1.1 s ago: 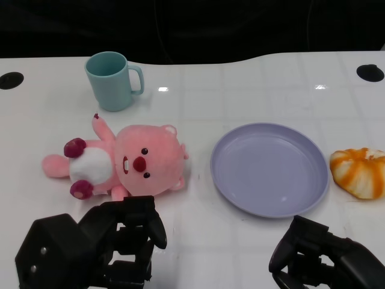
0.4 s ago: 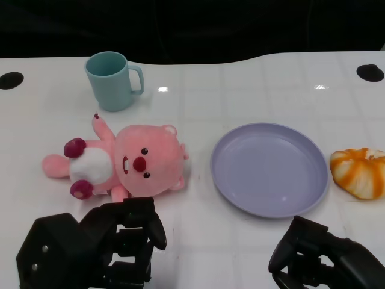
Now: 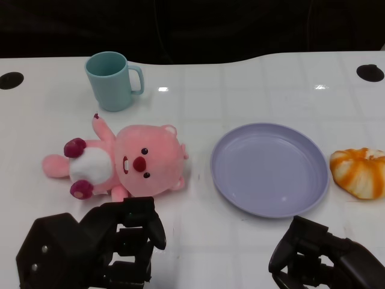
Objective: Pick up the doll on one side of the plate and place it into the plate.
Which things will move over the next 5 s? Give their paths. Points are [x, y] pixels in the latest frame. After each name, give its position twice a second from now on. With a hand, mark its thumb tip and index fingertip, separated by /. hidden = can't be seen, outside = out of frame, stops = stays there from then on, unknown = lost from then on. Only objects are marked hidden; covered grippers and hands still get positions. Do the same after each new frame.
left robot hand: [151, 243]/[163, 249] [150, 238]/[164, 244] [153, 226]/[170, 206] [152, 215]/[160, 160] [124, 191]/[131, 118] [119, 186]/[124, 123] [114, 181]/[118, 128] [107, 176]/[111, 140] [103, 174]/[105, 148] [104, 175]/[107, 146] [106, 180]/[111, 143]

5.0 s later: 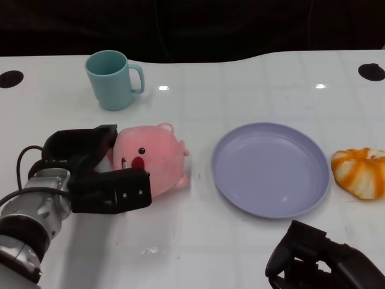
pink plush doll: [122, 163] [142, 145] [162, 127] [205, 128] [247, 128] [256, 146] [262, 151] stops
left robot hand: [106, 180]/[111, 143] [127, 165]/[133, 124] [147, 151]/[154, 105] [187, 148]/[194, 105] [227, 146]/[234, 106] [236, 153]/[245, 109] [243, 153]/[256, 92] [240, 154]/[248, 79] [222, 162]/[236, 106] [194, 173]/[219, 159] [170, 208]/[188, 225]
right robot hand: [270, 278]/[267, 275] [272, 277]/[269, 275] [274, 277]/[271, 274] [270, 281]/[267, 278] [266, 285]/[263, 282] [260, 286]/[257, 283] [265, 282]/[262, 279] [266, 284]/[263, 281] [268, 285]/[265, 282] [272, 285]/[269, 282] [273, 285]/[270, 282]

